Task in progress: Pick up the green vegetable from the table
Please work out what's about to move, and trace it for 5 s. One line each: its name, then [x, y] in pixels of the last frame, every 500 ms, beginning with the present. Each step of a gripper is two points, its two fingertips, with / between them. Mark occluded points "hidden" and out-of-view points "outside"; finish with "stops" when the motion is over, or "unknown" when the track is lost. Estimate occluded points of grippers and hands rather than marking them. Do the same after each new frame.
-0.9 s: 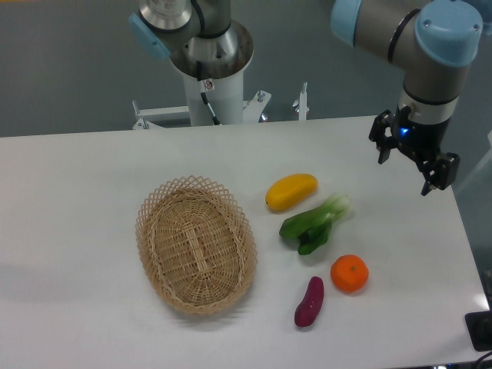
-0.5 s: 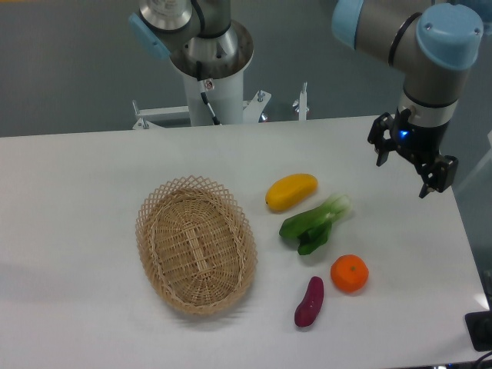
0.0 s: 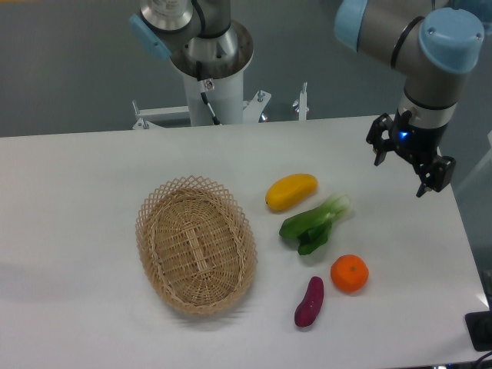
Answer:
green bok choy: [314, 223] [314, 223] [314, 223] [314, 223] [314, 223] [314, 223] [314, 223] [316, 224] [323, 224] [327, 223] [323, 229]
gripper: [419, 192]/[380, 164] [400, 199]/[366, 170] [374, 207]/[341, 181] [356, 222]/[324, 199] [343, 221]/[312, 198] [340, 224]/[310, 201] [340, 223]/[314, 203] [337, 223]/[320, 210] [342, 224]/[327, 212] [356, 221]/[339, 209] [345, 228]/[324, 218]

